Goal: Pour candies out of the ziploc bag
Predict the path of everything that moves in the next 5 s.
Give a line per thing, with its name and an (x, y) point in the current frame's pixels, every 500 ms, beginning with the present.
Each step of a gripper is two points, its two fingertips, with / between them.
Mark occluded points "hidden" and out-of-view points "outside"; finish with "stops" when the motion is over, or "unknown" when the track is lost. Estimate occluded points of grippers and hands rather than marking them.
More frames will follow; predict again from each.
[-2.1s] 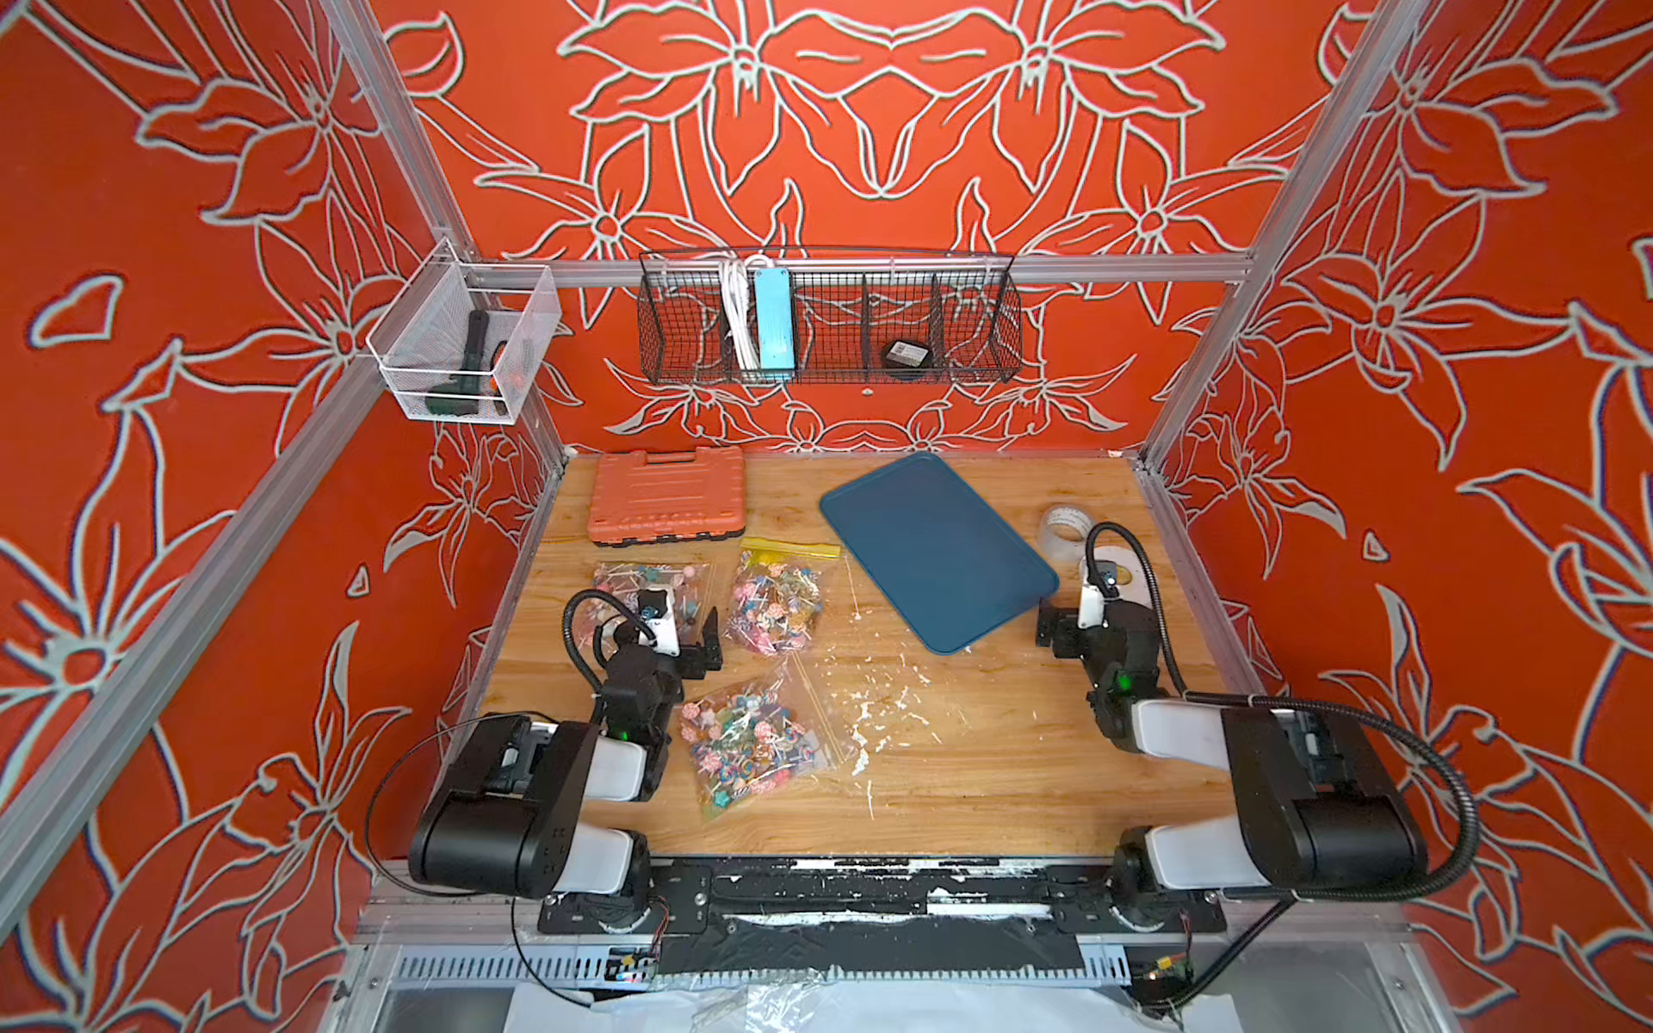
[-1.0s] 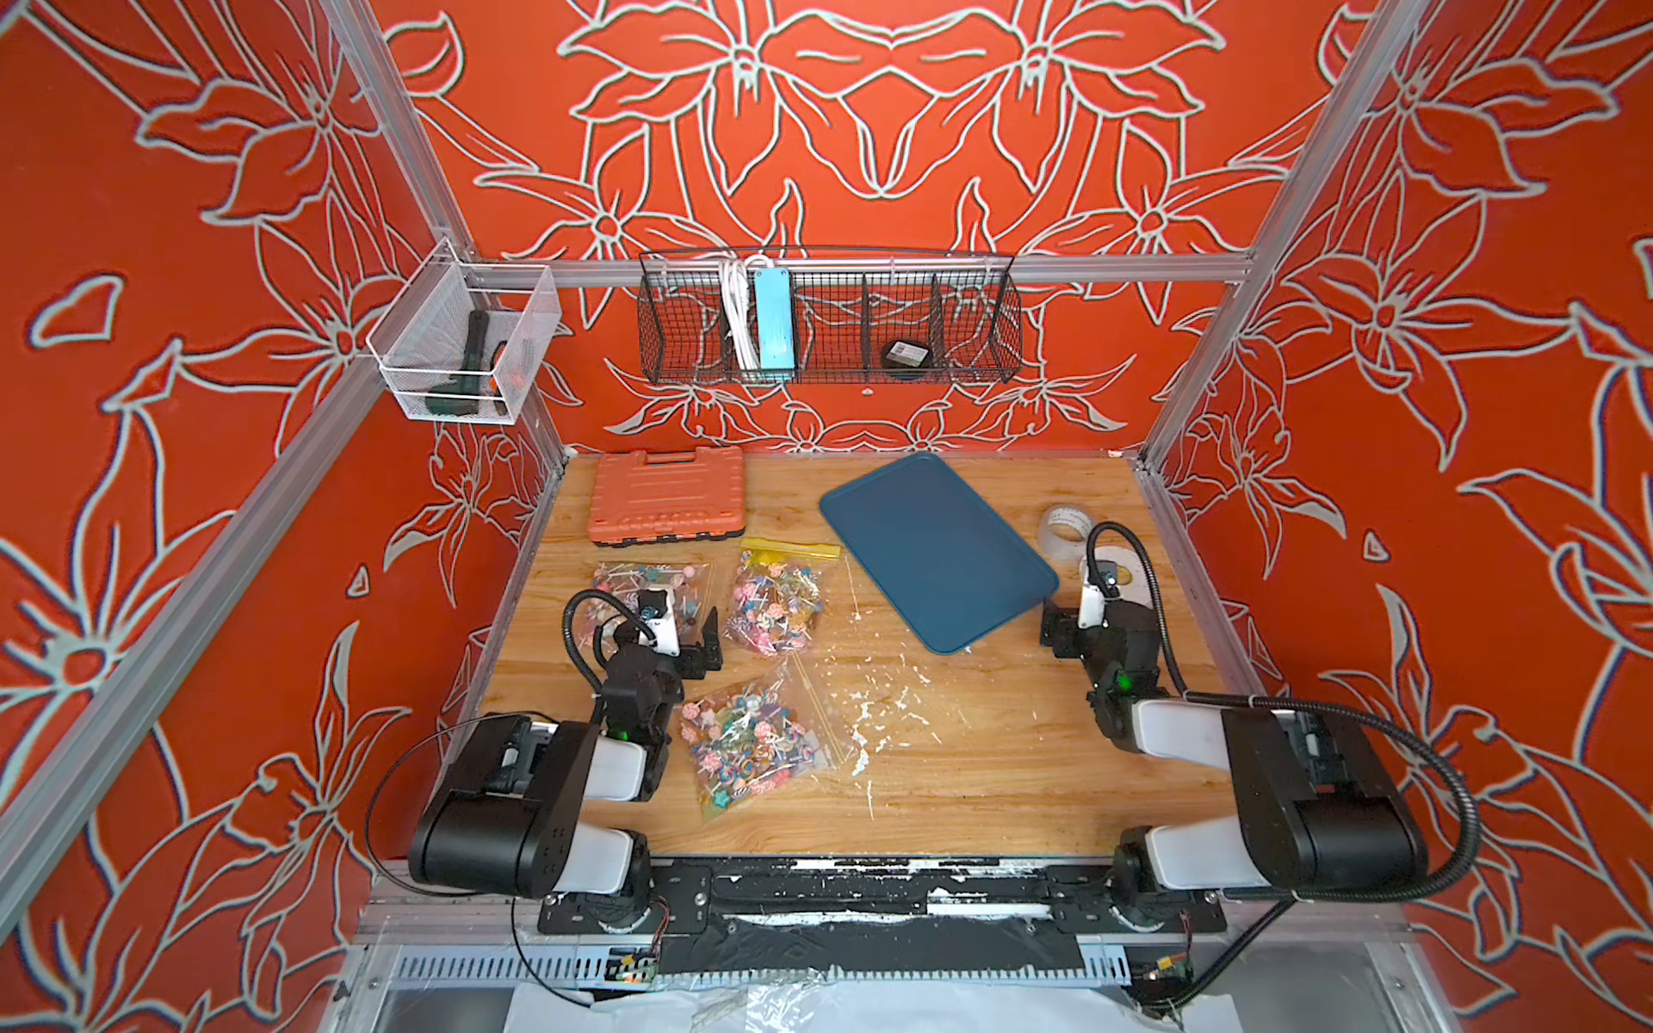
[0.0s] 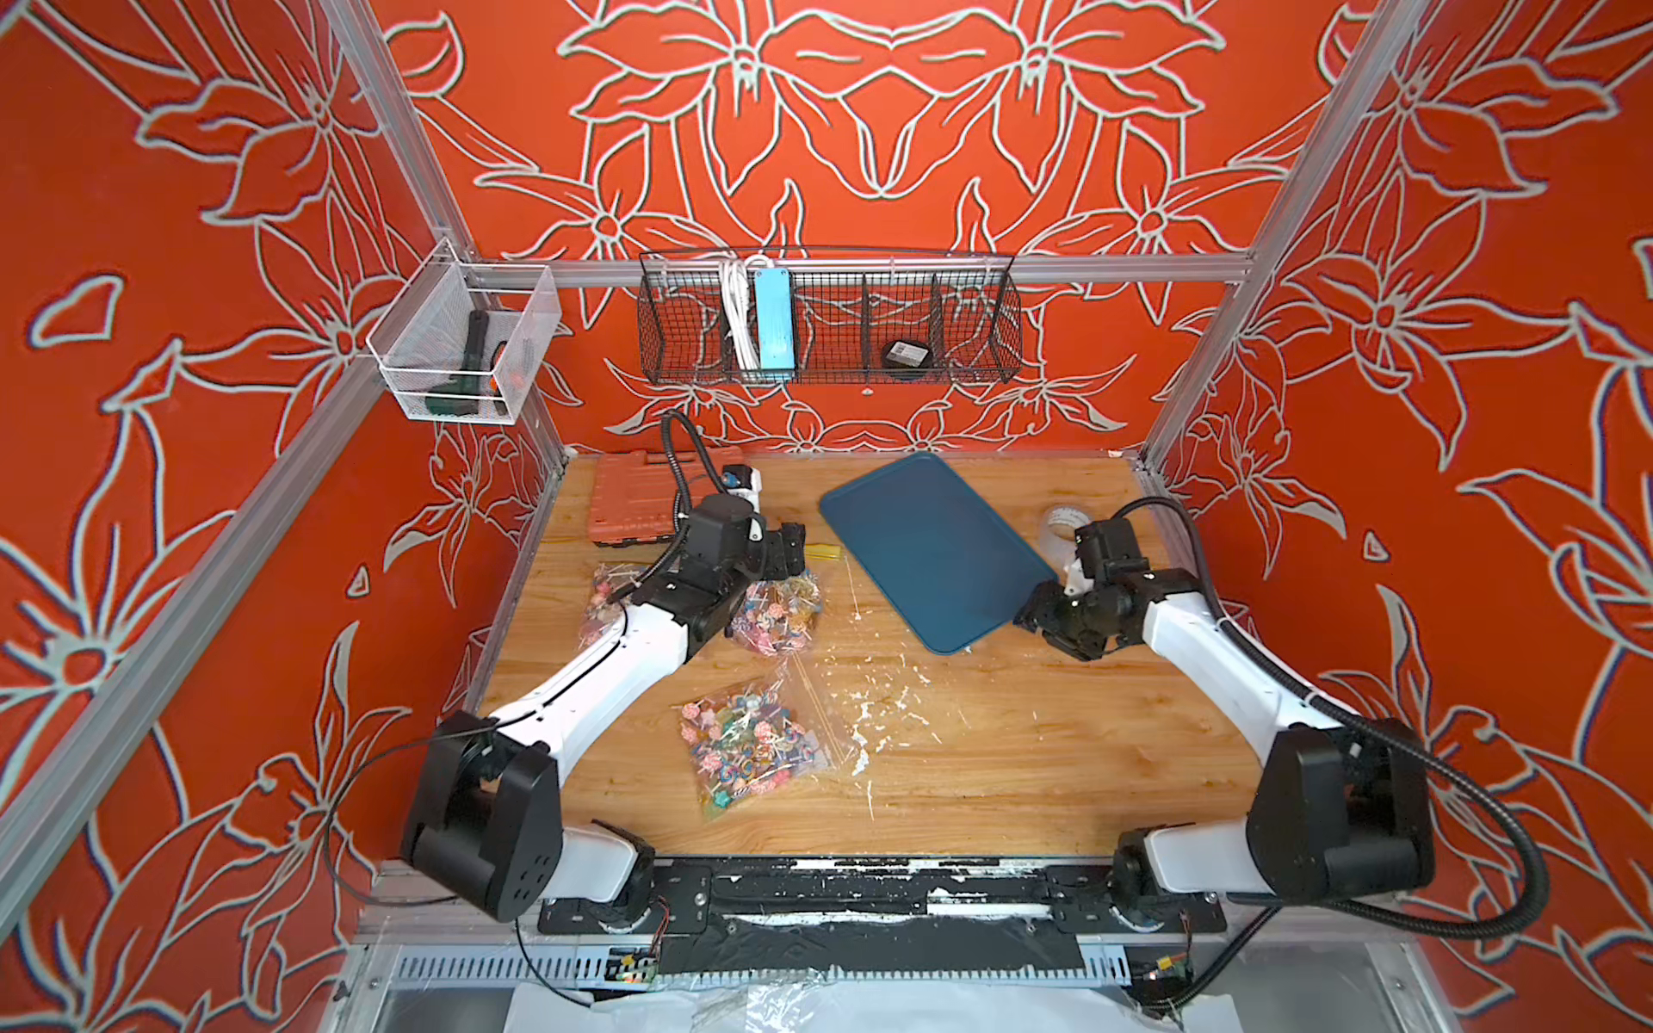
candy bag with yellow zip: (777, 597) (777, 597) (777, 597) (777, 597) (777, 597) (776, 597) (770, 597) (759, 596) (748, 595) stops
robot's left gripper: (755, 532)/(802, 530) (784, 559)/(831, 562) (777, 566)/(822, 571) (774, 564)/(819, 569) (772, 565)/(817, 570) (764, 571)/(808, 575) (815, 615)/(847, 620) (830, 618)/(858, 622) (784, 603)/(813, 603) (772, 601)/(803, 600) (795, 546)/(835, 544)
robot's right gripper: (1016, 620)/(1046, 638) (999, 636)/(1028, 657) (990, 622)/(1009, 636) (995, 622)/(998, 625) (996, 607)/(997, 608) (1033, 582)/(1034, 583) (1048, 568)/(1048, 568) (1046, 568)/(1046, 568) (1046, 568)/(1046, 568) (1037, 568)/(1037, 568) (1028, 579)/(1045, 577)

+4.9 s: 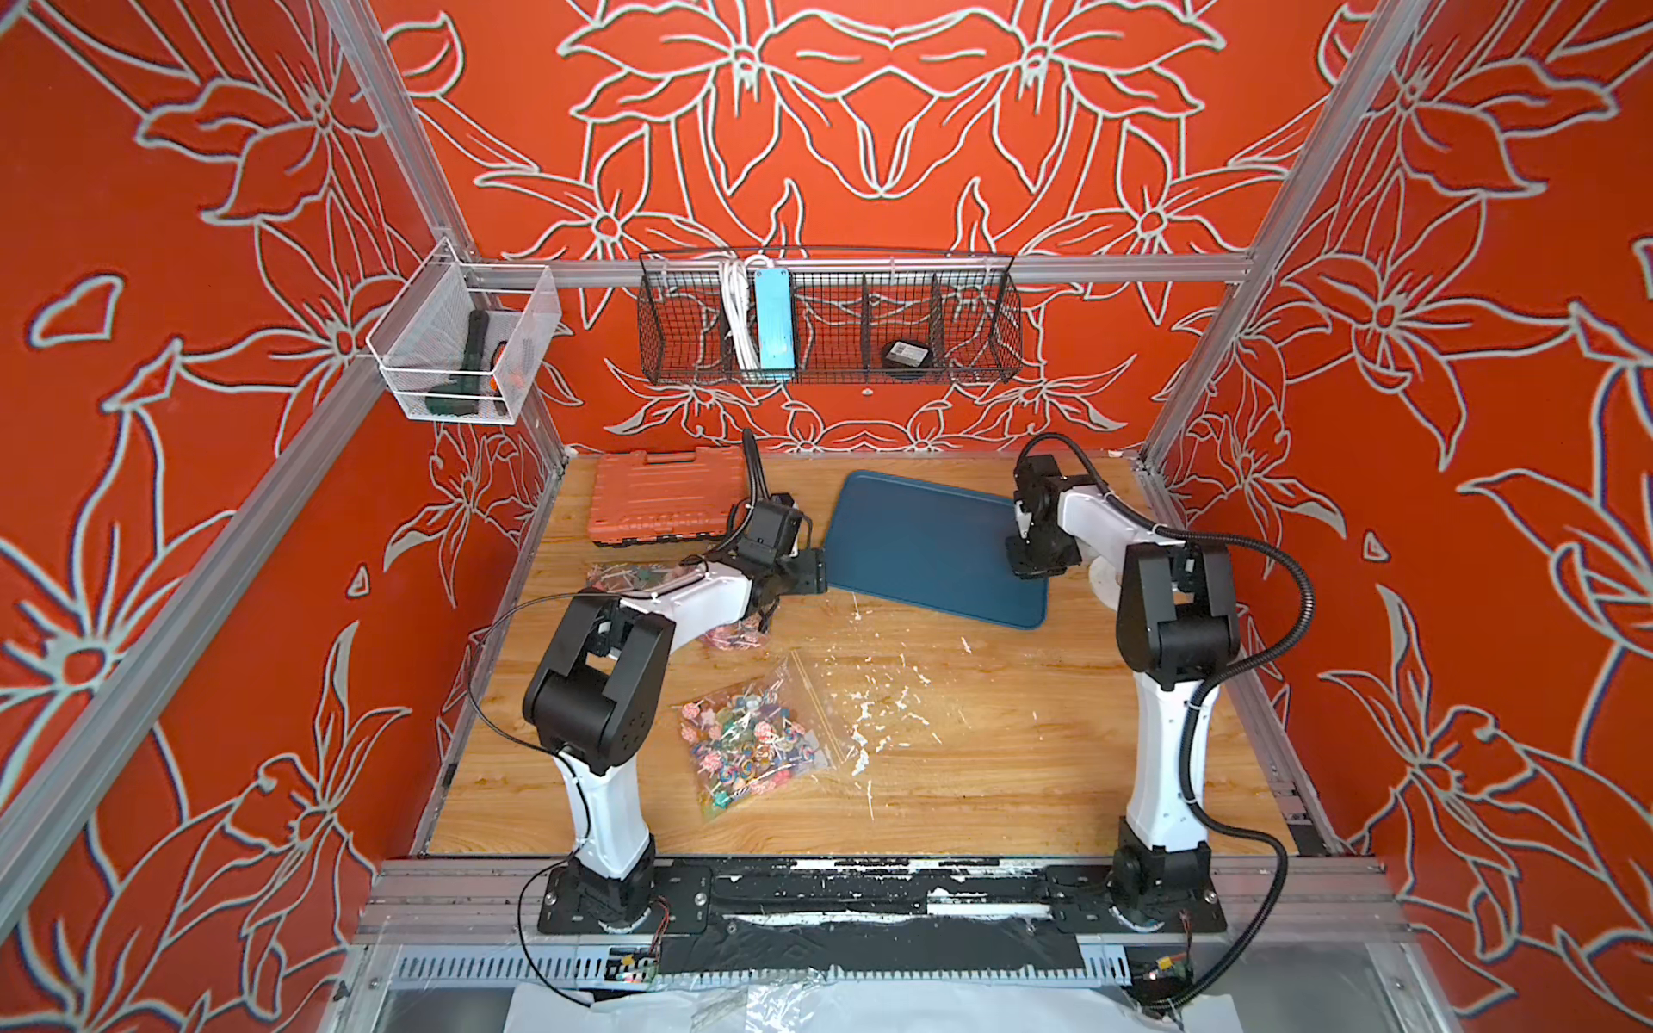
robot's left gripper: (785, 570)/(824, 568) (817, 533)/(854, 534) (825, 545)/(852, 548) (818, 578)/(842, 580) (812, 604)/(837, 606) (809, 611)/(834, 613) (799, 605)/(835, 609) (794, 595)/(826, 597) (810, 699)/(836, 697) (812, 707)/(838, 702) (817, 714)/(830, 712)
robot's right gripper: (1031, 575)/(1040, 574) (1033, 577)/(1059, 578) (1049, 585)/(1065, 588) (1047, 584)/(1049, 585) (1035, 577)/(1036, 577) (1026, 568)/(1027, 568) (1015, 564)/(1034, 567) (1000, 576)/(1019, 577) (967, 656)/(982, 656) (952, 659)/(965, 660) (951, 655)/(964, 656)

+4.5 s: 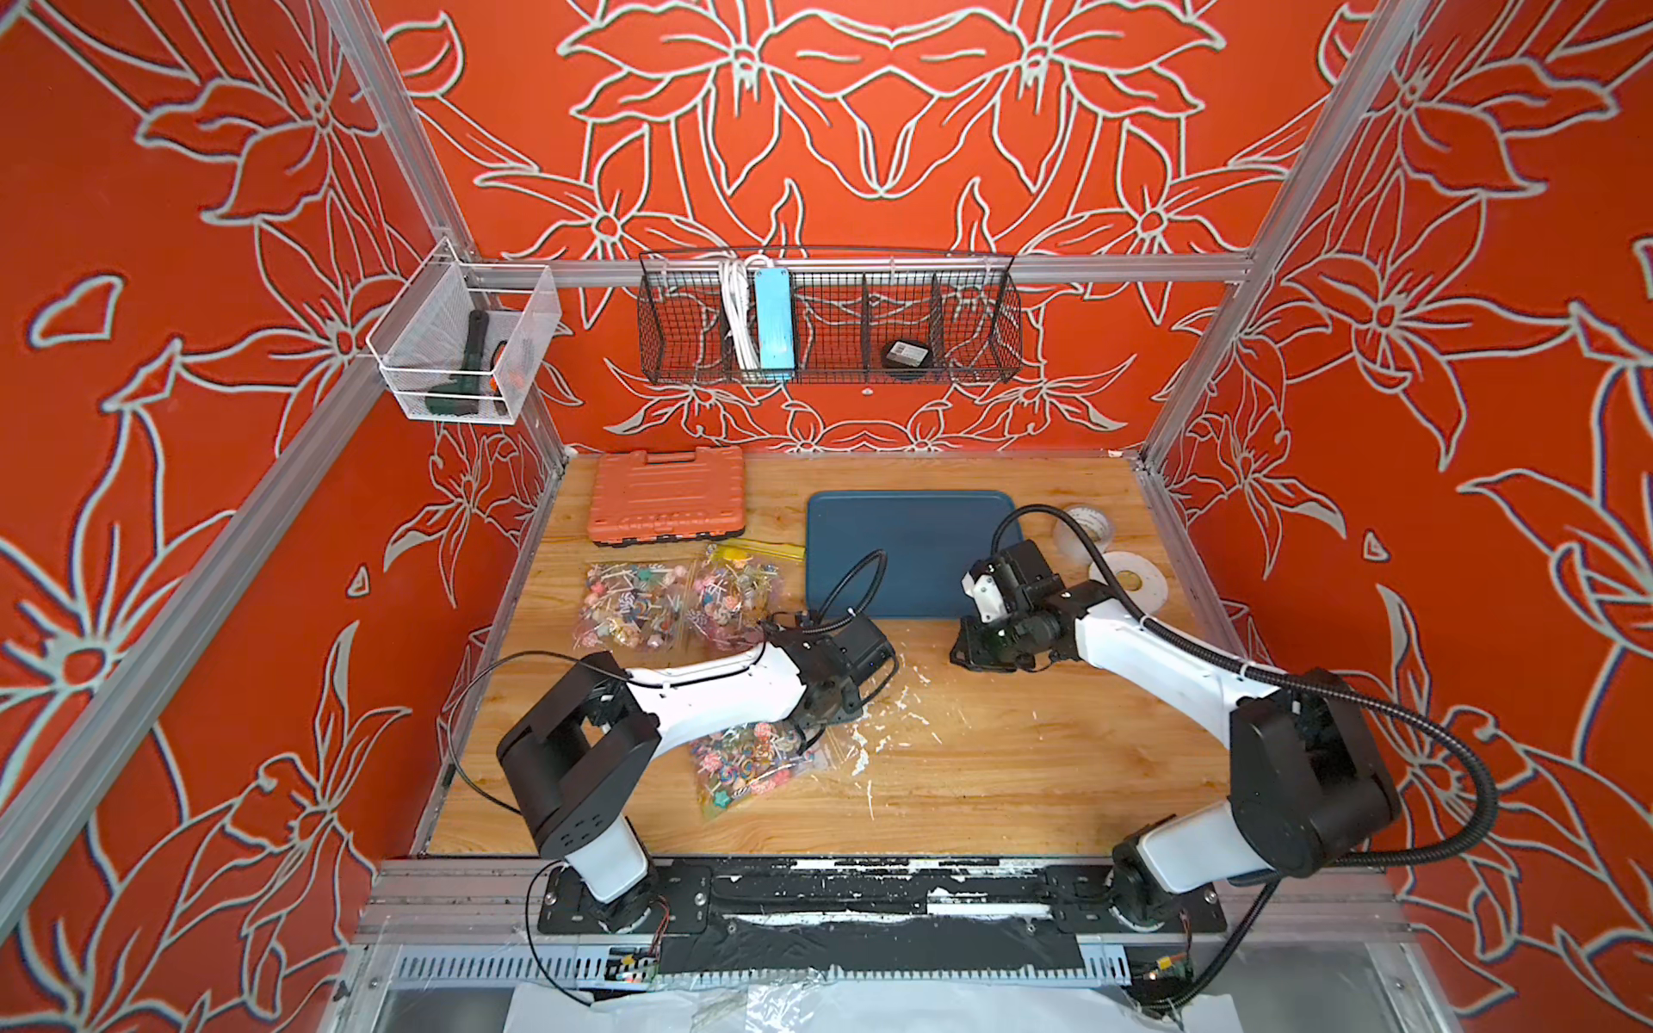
robot's left gripper: (812, 708)/(837, 703) (817, 714)/(830, 712) (812, 715)/(825, 713) (734, 750)/(743, 746) (684, 788)/(684, 788) (695, 764)/(695, 764) (706, 718)/(706, 718) (722, 684)/(737, 678) (815, 731)/(848, 730) (833, 732)/(855, 732) (836, 735)/(847, 735)
robot's right gripper: (952, 658)/(965, 659) (951, 655)/(964, 656) (952, 656)/(965, 657) (903, 678)/(915, 676) (841, 738)/(851, 733) (831, 743)/(842, 738) (836, 731)/(848, 726) (883, 686)/(896, 682) (949, 676)/(967, 675) stops

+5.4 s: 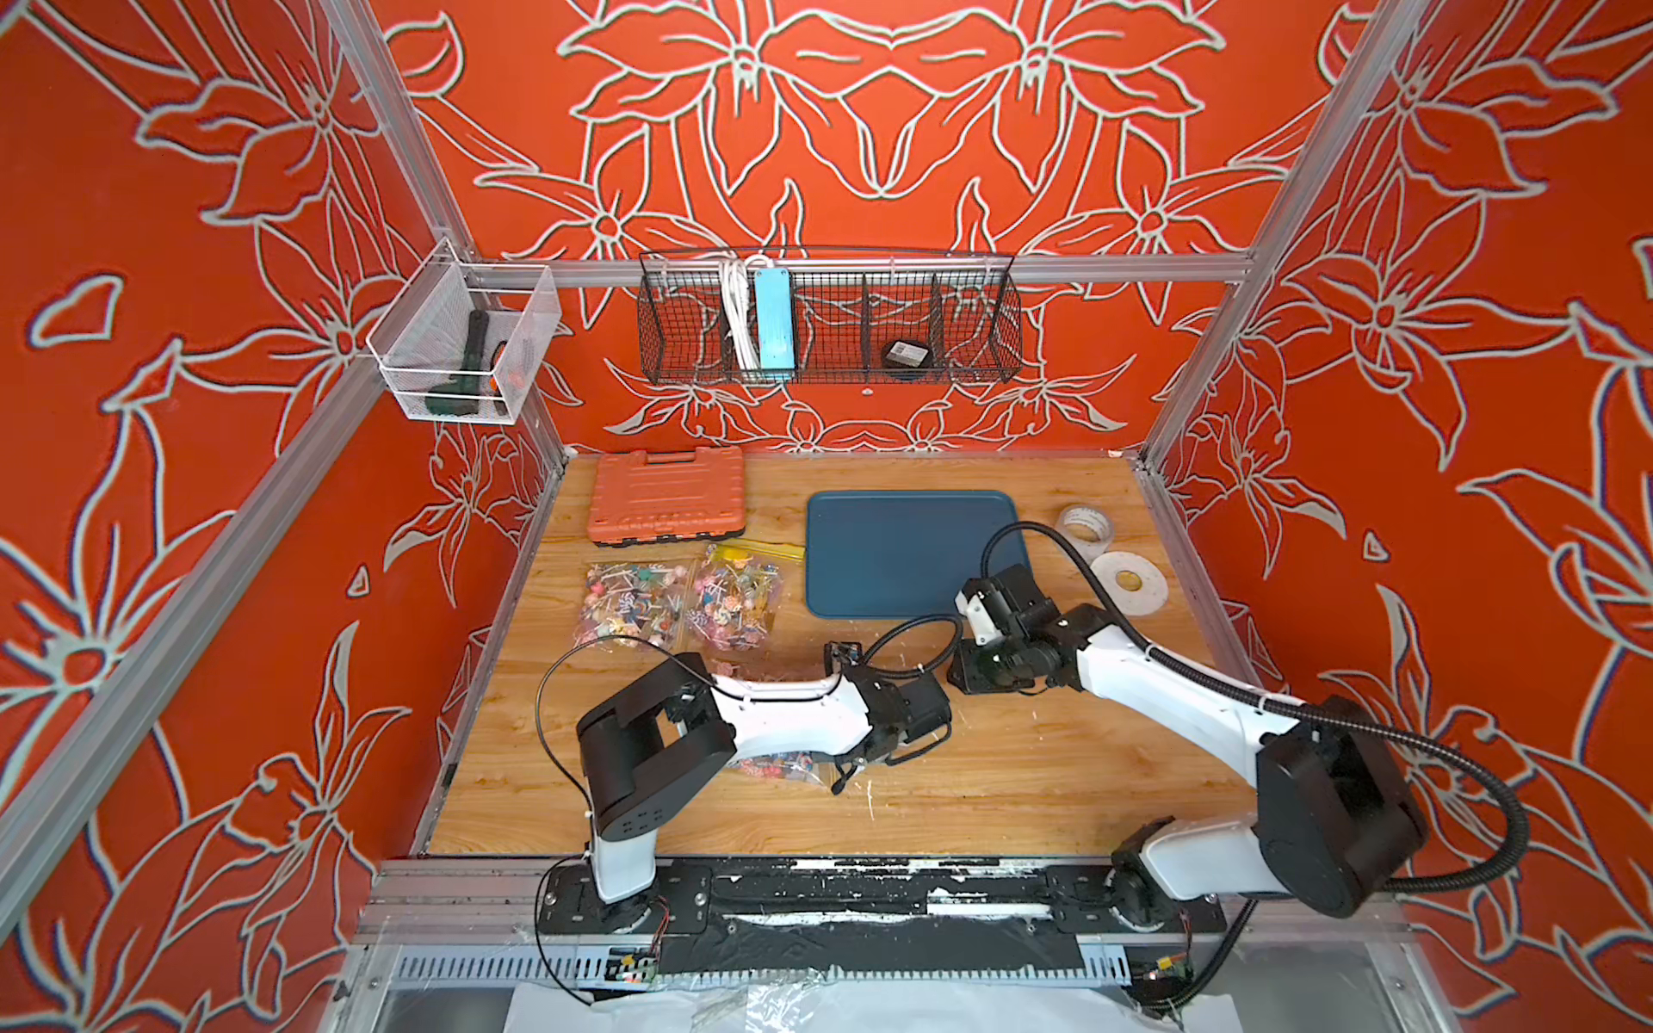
robot's right gripper: (950, 677)/(966, 676) (923, 684)/(937, 684) (870, 709)/(880, 710) (845, 706)/(853, 707) (838, 701)/(847, 702) stops

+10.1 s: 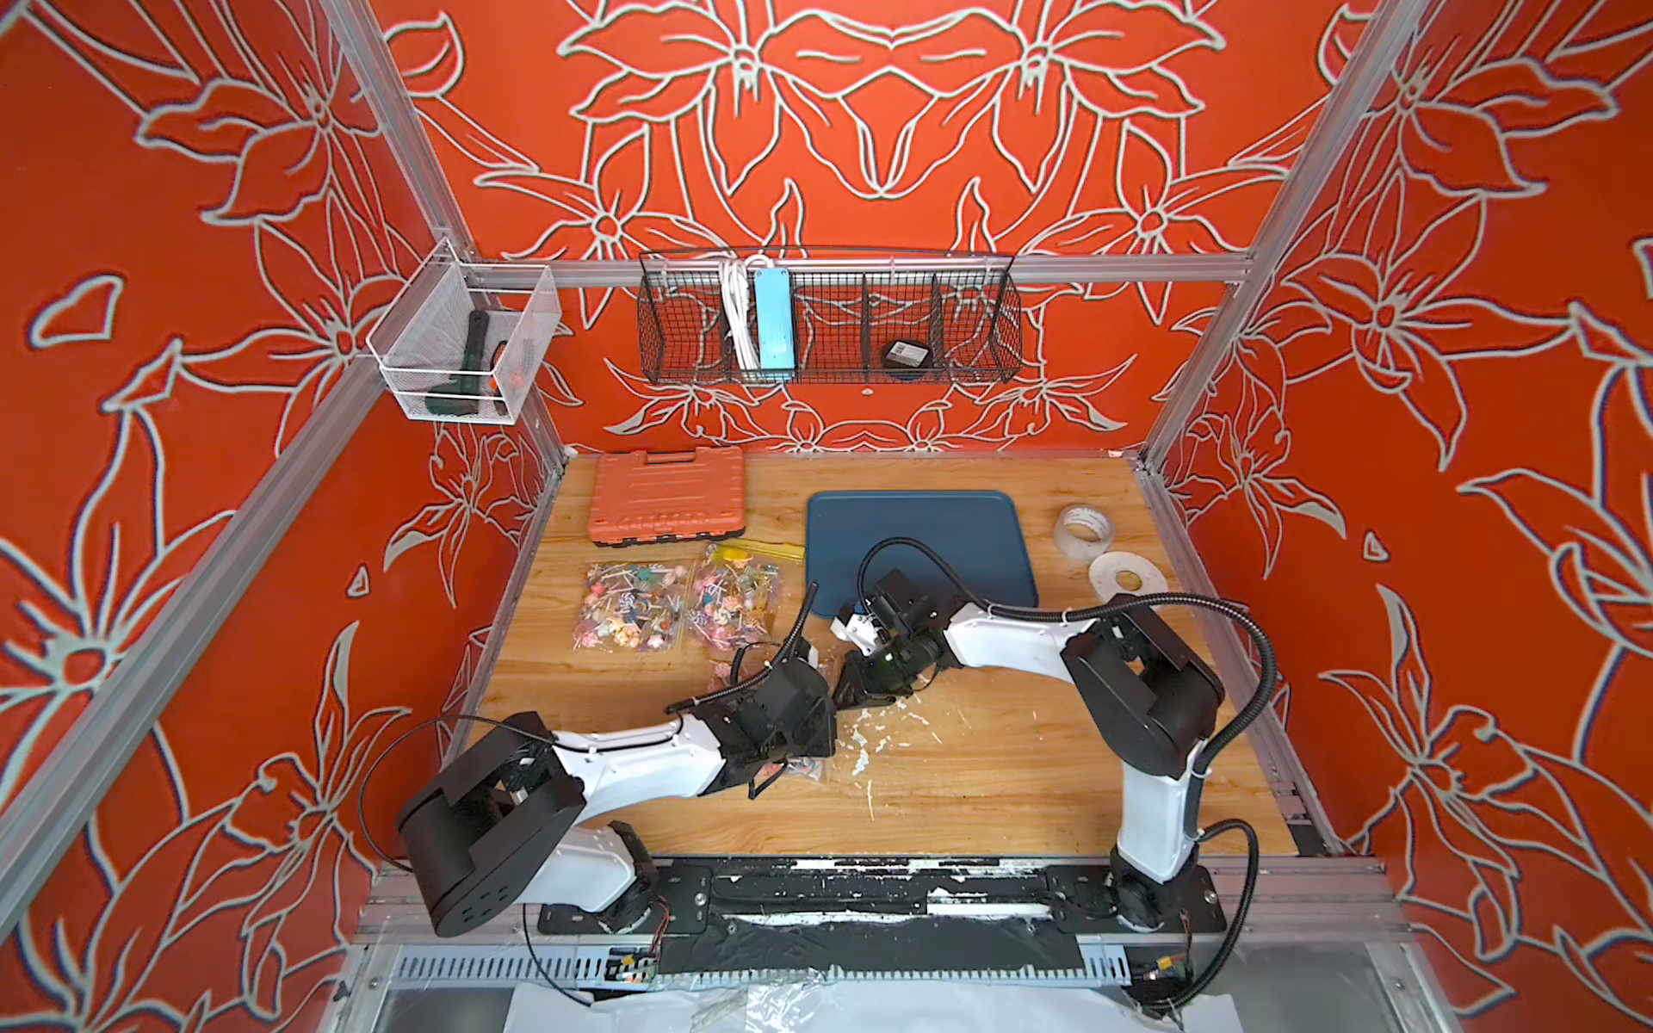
robot's left gripper: (830, 722)/(830, 722) (829, 723)/(829, 723) (829, 724)/(829, 724) (819, 721)/(819, 721) (803, 687)/(803, 687) (820, 669)/(820, 669) (833, 690)/(833, 690) (838, 702)/(838, 702) (836, 705)/(856, 707) (770, 686)/(805, 685) (727, 704)/(762, 695)
robot's right gripper: (831, 708)/(839, 708) (833, 709)/(838, 709) (830, 710)/(830, 710) (829, 709)/(829, 709) (849, 707)/(850, 707) (859, 706)/(859, 706) (869, 673)/(909, 676) (847, 663)/(881, 693) (817, 682)/(849, 713) (826, 694)/(849, 713) (840, 712)/(840, 712)

